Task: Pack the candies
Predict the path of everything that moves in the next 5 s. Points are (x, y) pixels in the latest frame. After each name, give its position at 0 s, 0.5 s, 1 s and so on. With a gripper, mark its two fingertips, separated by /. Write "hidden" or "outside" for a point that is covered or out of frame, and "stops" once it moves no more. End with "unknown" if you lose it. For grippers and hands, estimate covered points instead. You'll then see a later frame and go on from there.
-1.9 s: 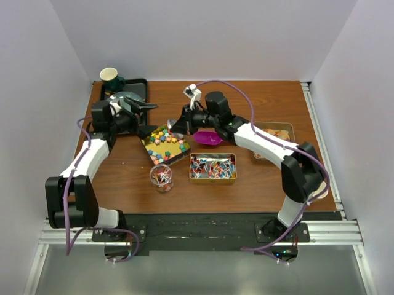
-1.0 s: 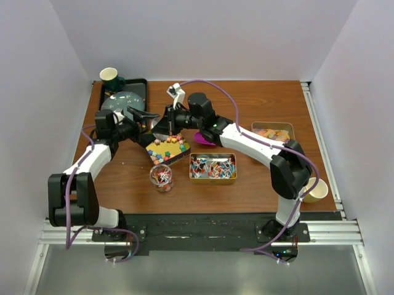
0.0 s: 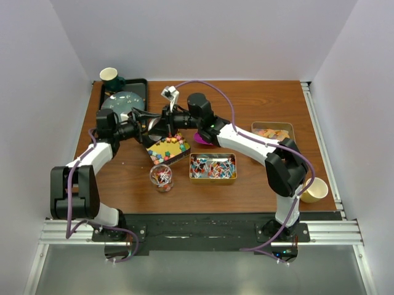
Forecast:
silver jar lid: (155, 128) (152, 130) (145, 128) (149, 146) (156, 168) (161, 177) (167, 181) (173, 183) stops
clear jar of candies: (161, 178) (161, 178) (161, 178) (161, 178) (162, 180) (164, 182) (168, 186) (173, 187) (176, 186) stops
robot's left gripper: (164, 136)/(161, 117) (161, 138)/(159, 119) (150, 128)/(157, 117) (145, 143)/(161, 149) (148, 168)/(166, 169) (150, 168)/(168, 170) (160, 170)/(177, 178) (169, 173)/(185, 183) (171, 169)/(187, 182) (171, 169)/(188, 182) (176, 158)/(193, 172)
robot's right gripper: (149, 132)/(149, 132) (147, 139)/(152, 132) (165, 144)/(173, 131) (177, 154)/(185, 139) (198, 144)/(210, 129) (205, 151)/(217, 135) (206, 153)/(217, 136) (208, 155)/(220, 138) (210, 155)/(221, 139) (202, 156)/(212, 141) (198, 157)/(208, 143)

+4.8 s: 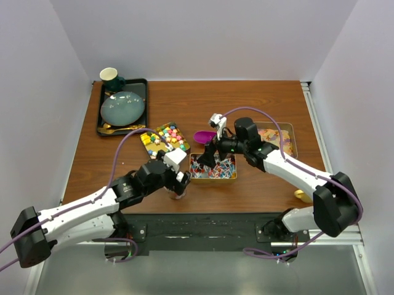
silver jar lid: (175, 181) (174, 180) (174, 180) (175, 180) (182, 180) (193, 180) (198, 181) (198, 181) (199, 180) stops
clear jar of candies: (176, 186) (175, 185) (175, 185) (176, 185) (183, 185) (193, 185) (197, 186) (198, 185) (198, 184) stops
robot's left gripper: (173, 165)/(189, 179) (148, 144)/(168, 149) (140, 149)/(161, 153) (161, 168)/(178, 178) (175, 175)/(191, 189) (187, 174)/(200, 190) (195, 176)/(205, 194) (195, 177)/(205, 195) (195, 175)/(206, 192) stops
robot's right gripper: (197, 160)/(207, 146) (191, 151)/(197, 138) (178, 182)/(178, 178) (186, 174)/(186, 171) (197, 143)/(201, 130) (202, 149)/(209, 131) (207, 170)/(205, 150) (207, 190)/(196, 172) (209, 190)/(198, 172) (226, 192)/(218, 173) (208, 181)/(197, 164)

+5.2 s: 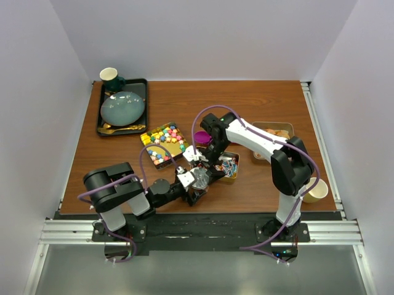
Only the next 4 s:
robot's left gripper: (195, 174)/(206, 190) (196, 175)/(206, 191) (196, 175)/(206, 192) (189, 176)/(200, 194) (186, 175)/(195, 194) (174, 166)/(187, 182) (124, 124)/(147, 126) stops
robot's right gripper: (208, 184)/(194, 168) (206, 187)/(195, 171) (202, 188)/(198, 171) (198, 189)/(195, 171) (205, 188)/(204, 169) (199, 174)/(202, 154) (223, 134)/(241, 121) (247, 135)/(268, 125) (249, 151)/(268, 136)

